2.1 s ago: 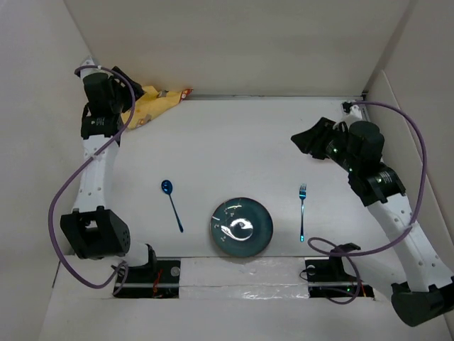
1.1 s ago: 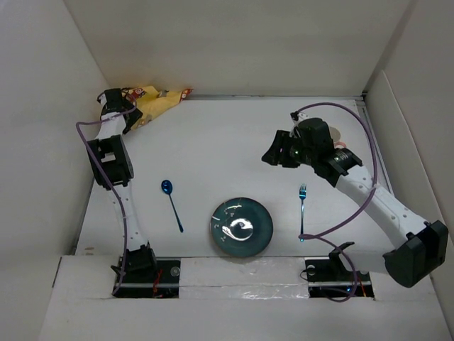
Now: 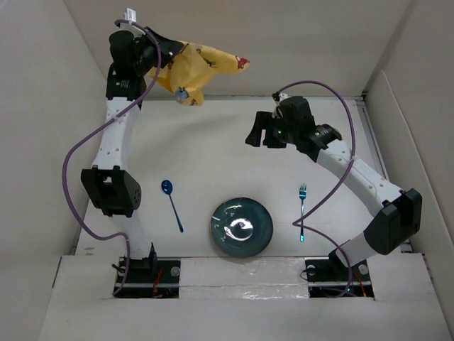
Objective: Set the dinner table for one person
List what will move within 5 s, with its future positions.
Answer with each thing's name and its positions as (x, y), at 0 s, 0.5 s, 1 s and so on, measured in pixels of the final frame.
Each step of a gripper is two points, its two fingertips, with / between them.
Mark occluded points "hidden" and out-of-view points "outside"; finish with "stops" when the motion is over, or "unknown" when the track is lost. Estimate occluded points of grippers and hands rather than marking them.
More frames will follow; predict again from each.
yellow car-print placemat: (194, 70) (228, 114) (238, 125) (238, 124) (238, 124) (238, 124) (238, 124) (232, 122) (230, 125) (228, 125) (221, 134)
robot's left gripper: (182, 45)/(184, 44) (220, 119)/(231, 110) (195, 116)/(207, 113) (222, 139)/(232, 143) (216, 135)/(226, 139) (219, 128)/(223, 130) (204, 129)/(206, 129) (164, 109)/(167, 108) (170, 112)/(173, 111) (155, 114)/(157, 113) (151, 137)/(152, 136)
robot's right gripper: (246, 141)/(261, 142) (254, 143)/(258, 143) (260, 147)/(268, 149) (267, 152)/(275, 155) (268, 155)/(276, 158) (268, 156)/(276, 158) (272, 149)/(281, 152) (278, 145)/(289, 151) (276, 144)/(276, 144) (283, 122)/(292, 125) (284, 164)/(295, 167)

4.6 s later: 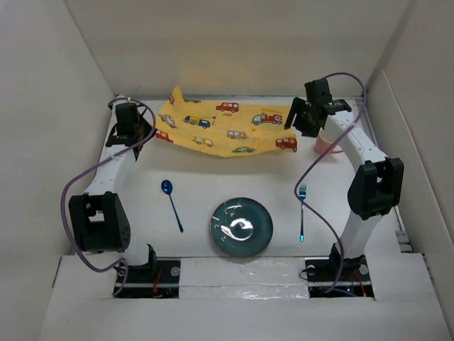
yellow car-print placemat: (226, 126) (220, 136) (217, 141) (223, 142) (231, 145) stops
dark teal plate: (241, 227) (241, 227) (241, 227) (241, 227) (241, 227) (241, 227) (241, 227) (241, 227) (240, 227) (237, 206) (230, 133)
robot's left gripper: (150, 131)/(152, 129) (152, 139)/(153, 138) (152, 146)/(154, 145) (152, 151)/(154, 149) (161, 167)/(163, 165) (158, 165)/(164, 160) (157, 126)/(161, 124) (174, 114)/(180, 112) (170, 122)/(179, 121) (168, 122)/(177, 121) (160, 116)/(176, 113)
robot's right gripper: (286, 128)/(301, 134) (281, 171)/(291, 174) (276, 176)/(279, 177) (295, 163)/(295, 163) (301, 176)/(301, 176) (298, 170)/(304, 173) (298, 156)/(298, 156) (271, 208)/(282, 212) (261, 222)/(267, 225) (260, 221)/(261, 221) (251, 134)/(252, 134)

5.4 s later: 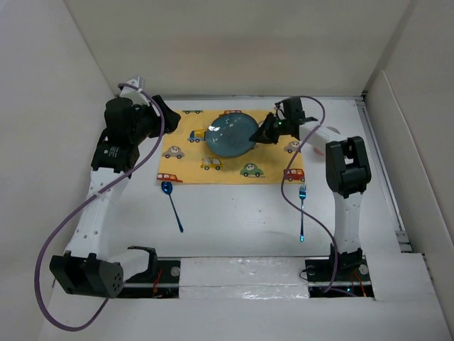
pink mug: (329, 141) (329, 141) (329, 141) (329, 141) (329, 141) (328, 140) (321, 129) (289, 101) (287, 116) stops
robot's left gripper: (163, 118)/(179, 115) (165, 126)/(180, 123) (164, 128)/(179, 124) (163, 109)/(165, 109) (186, 131)/(199, 132) (188, 142)/(200, 143) (188, 141)/(200, 143) (194, 135)/(206, 136) (197, 134)/(209, 135) (197, 132)/(209, 133) (193, 115)/(197, 115)
robot's right gripper: (250, 139)/(250, 139) (245, 141)/(246, 142) (246, 147)/(254, 153) (276, 135)/(276, 135) (346, 122)/(355, 127) (341, 138)/(342, 139) (336, 126)/(336, 126) (299, 99)/(299, 99) (297, 112)/(297, 112) (292, 105)/(298, 109) (318, 109)/(318, 109)

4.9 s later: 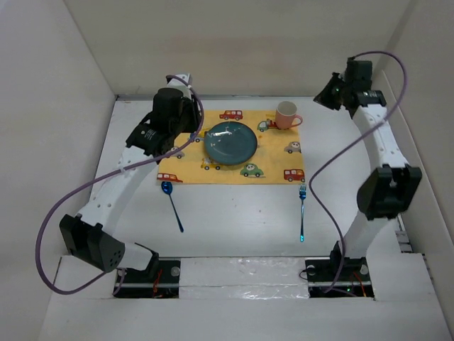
blue metal fork: (302, 212) (302, 212) (302, 212) (301, 211) (290, 206) (241, 170) (204, 160) (189, 157) (186, 153) stops
robot's left gripper: (193, 117)/(201, 117) (186, 127)/(195, 127) (188, 132)/(197, 132) (185, 132)/(194, 132) (184, 132)/(193, 132) (182, 121)/(193, 121) (181, 125)/(191, 125) (186, 130)/(196, 130) (186, 131)/(196, 131) (185, 132)/(195, 133) (175, 126)/(186, 126)
robot's right gripper: (314, 99)/(314, 99) (308, 180)/(316, 184) (300, 197)/(306, 199) (301, 206)/(303, 206) (300, 204)/(300, 204) (242, 162)/(242, 162) (198, 151)/(198, 151) (191, 152)/(191, 152) (188, 145)/(188, 145) (184, 144)/(187, 145) (187, 155)/(187, 155)

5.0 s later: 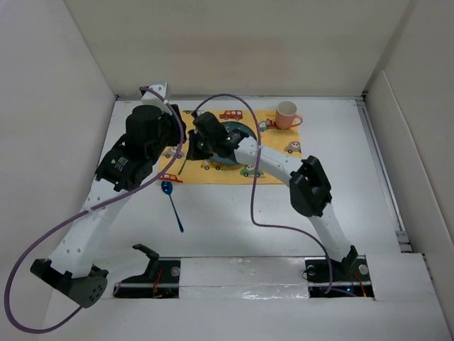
blue metal spoon: (172, 205) (171, 205) (167, 207) (166, 207) (166, 207) (171, 207) (199, 205) (253, 151) (268, 145) stops
robot's left gripper: (174, 124)/(185, 124) (162, 108)/(174, 106) (163, 111)/(176, 109) (164, 114)/(176, 112) (164, 114)/(176, 112) (162, 113)/(174, 111) (156, 105)/(175, 103) (182, 113)/(190, 112) (179, 127)/(186, 125) (181, 140)/(188, 138) (183, 150)/(188, 149)
robot's right gripper: (186, 159)/(186, 159) (169, 206)/(175, 202) (173, 201)/(179, 198) (173, 202)/(178, 198) (161, 199)/(168, 195) (166, 201)/(166, 201) (199, 198)/(199, 198) (254, 144)/(254, 144) (270, 143)/(270, 143) (267, 139)/(273, 140) (262, 129)/(270, 130)

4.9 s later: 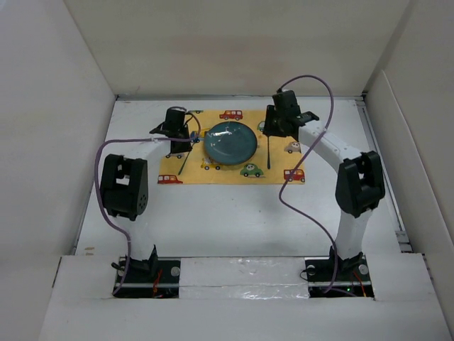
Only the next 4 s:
robot's left gripper: (182, 149)/(188, 149) (187, 148)/(193, 148) (189, 145)/(191, 145) (179, 136)/(181, 136) (184, 138)/(187, 138) (188, 140)/(192, 141) (189, 141)/(196, 142) (177, 111)/(179, 111) (122, 82)/(146, 71)
robot's right gripper: (265, 131)/(272, 132) (259, 142)/(267, 143) (257, 144)/(264, 144) (256, 149)/(263, 149) (255, 152)/(262, 152) (254, 153)/(261, 153) (250, 155)/(257, 155) (255, 145)/(255, 145) (370, 77)/(391, 86)

